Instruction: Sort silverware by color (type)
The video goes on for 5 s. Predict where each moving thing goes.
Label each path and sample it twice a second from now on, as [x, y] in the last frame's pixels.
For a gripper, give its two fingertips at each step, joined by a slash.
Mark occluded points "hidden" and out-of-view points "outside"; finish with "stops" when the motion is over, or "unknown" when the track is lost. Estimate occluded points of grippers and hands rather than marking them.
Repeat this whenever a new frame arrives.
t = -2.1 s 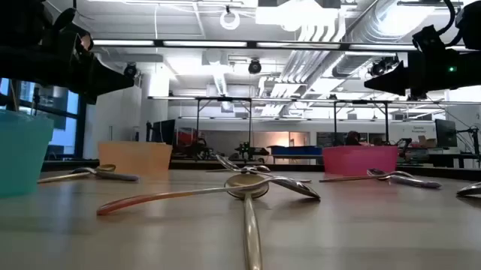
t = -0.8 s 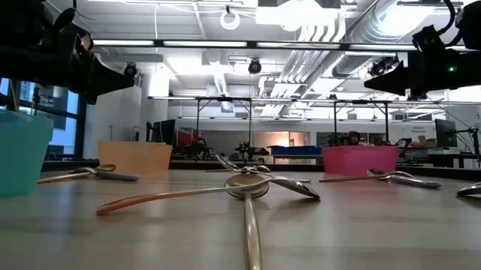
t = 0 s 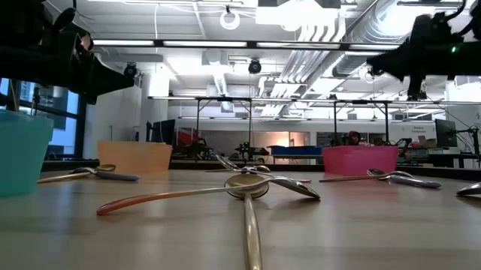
gold fork: [368, 177] [368, 177] [368, 177] [368, 177] [372, 175] [371, 162] [355, 136] hidden hidden hidden hidden
gray-handled spoon: [404, 179] [404, 179] [404, 179] [404, 179] [408, 180] [413, 181] stops
robot's left gripper: [134, 83]/[134, 83] [134, 77]/[134, 77] [134, 79]/[134, 79] [134, 82]/[134, 82] [134, 83]/[134, 83] [134, 83]/[134, 83] [134, 84]/[134, 84] [134, 84]/[134, 84] [135, 81]/[135, 81] [135, 83]/[135, 83] [139, 99]/[139, 99]
robot's right gripper: [368, 58]/[368, 58] [357, 45]/[357, 45] [351, 123]/[350, 127] [372, 171]/[367, 170] [380, 191]/[378, 190] [344, 151]/[344, 151] [348, 131]/[349, 131] [358, 150]/[358, 150] [358, 170]/[358, 170] [349, 143]/[353, 143] [299, 128]/[299, 128]

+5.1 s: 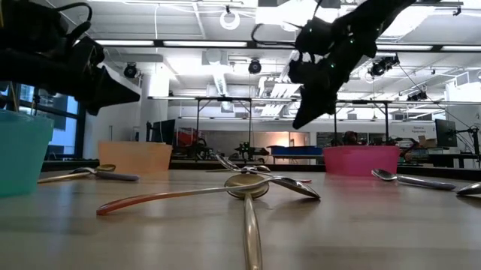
red-handled fork: [259, 173] [259, 173] [259, 173] [258, 171] [237, 126] [219, 74] [215, 51] [215, 44] [213, 38] [162, 30] [110, 21]
robot's left gripper: [140, 98]/[140, 98] [142, 99]/[142, 99] [142, 99]/[142, 99] [142, 101]/[142, 101] [142, 100]/[142, 99] [155, 69]/[154, 61] [195, 49]/[195, 40] [218, 34]/[218, 25] [222, 23]/[222, 22] [208, 18]/[208, 18] [174, 25]/[174, 25]
robot's right gripper: [292, 127]/[293, 127] [267, 140]/[271, 144] [264, 178]/[267, 180] [263, 181]/[263, 181] [238, 131]/[238, 131] [215, 68]/[215, 68] [215, 46]/[215, 46] [215, 42]/[215, 42] [215, 40]/[215, 42] [230, 65]/[231, 68] [264, 90]/[264, 90]

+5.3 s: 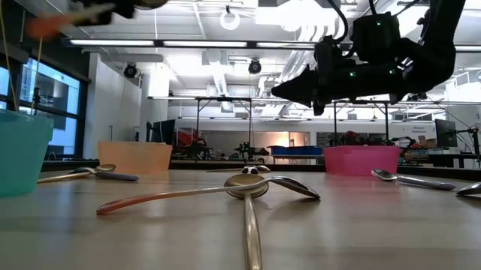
red-handled fork: [79, 16] [28, 29] [8, 72] hidden hidden hidden hidden hidden hidden hidden hidden
robot's left gripper: [127, 15]/[127, 15] outside outside outside outside [48, 78]/[48, 78] [185, 97]/[185, 97] [203, 109]/[203, 109] [182, 112]/[181, 111] [118, 144]/[111, 141] [109, 171]/[99, 171]
robot's right gripper: [271, 91]/[272, 91] [272, 91]/[272, 91] [272, 91]/[272, 91] [272, 91]/[272, 91] [272, 92]/[272, 92] [272, 91]/[272, 92] [290, 106]/[291, 106] [282, 107]/[283, 107] stops

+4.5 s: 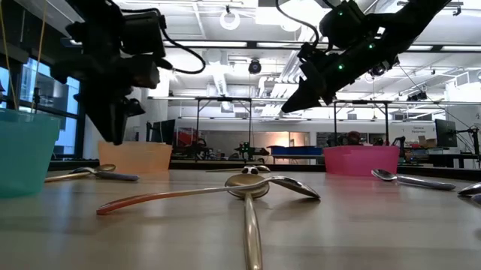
gray-handled spoon: [105, 175] [105, 175] [109, 166] [138, 125] [136, 125] hidden hidden hidden hidden hidden hidden
robot's left gripper: [118, 144]/[111, 141] [109, 171]/[99, 171] [109, 176]/[106, 177] [146, 124]/[145, 124] [143, 123]/[144, 123] [140, 147]/[141, 147] [143, 145]/[146, 145] [177, 107]/[178, 107] [204, 118]/[204, 118] [224, 142]/[227, 141] [220, 167]/[223, 166]
robot's right gripper: [282, 110]/[283, 111] [282, 110]/[283, 111] [282, 110]/[283, 111] [282, 111]/[283, 111] [282, 111]/[283, 112] [283, 112]/[284, 112] [283, 112]/[285, 113] [282, 110]/[284, 111] [268, 82]/[268, 84] [272, 67]/[271, 69] [272, 69]/[271, 71]

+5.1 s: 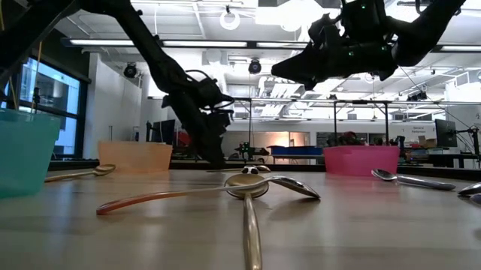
gold spoon: [240, 170] [240, 170] [244, 164] [247, 168] [248, 169] [247, 169] [243, 170] [245, 170] [250, 169] stops
robot's left gripper: [220, 166]/[223, 166] [212, 170]/[213, 171] [211, 160]/[211, 160] [222, 138]/[222, 138] [230, 146]/[232, 145] [221, 167]/[223, 168] [219, 170]/[220, 171] [219, 167]/[219, 167] [237, 149]/[237, 149] [231, 138]/[231, 138] [209, 113]/[209, 113]
robot's right gripper: [272, 69]/[271, 71] [272, 69]/[271, 71] [273, 77]/[273, 80] [279, 111]/[282, 116] [270, 112]/[275, 116] [272, 117]/[277, 120] [273, 118]/[277, 121] [279, 128]/[284, 132] [284, 126]/[291, 133] [277, 137]/[280, 138] [263, 162]/[263, 161]

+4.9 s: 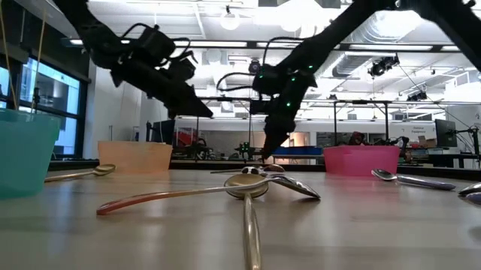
gold spoon: [250, 169] [252, 170] [260, 166] [302, 133] [351, 143] hidden hidden hidden hidden hidden hidden
red-handled spoon: [210, 192] [210, 192] [210, 192] [210, 192] [210, 192] [210, 192] [210, 192] [210, 192] [210, 192] [216, 192] [223, 192]
robot's left gripper: [211, 114]/[211, 114] [203, 121]/[203, 121] [203, 119]/[203, 119] [202, 118]/[202, 118] [201, 119]/[201, 119] [201, 119]/[201, 119] [203, 119]/[203, 119] [205, 123]/[205, 123] [200, 112]/[199, 108] [201, 134]/[198, 125] [221, 191]/[222, 189]
robot's right gripper: [264, 160]/[263, 159] [266, 175]/[265, 174] [268, 173]/[268, 173] [304, 132]/[304, 132] [358, 149]/[358, 150] [365, 158]/[365, 158] [352, 139]/[358, 139] [313, 120]/[313, 120] [292, 93]/[292, 93] stops

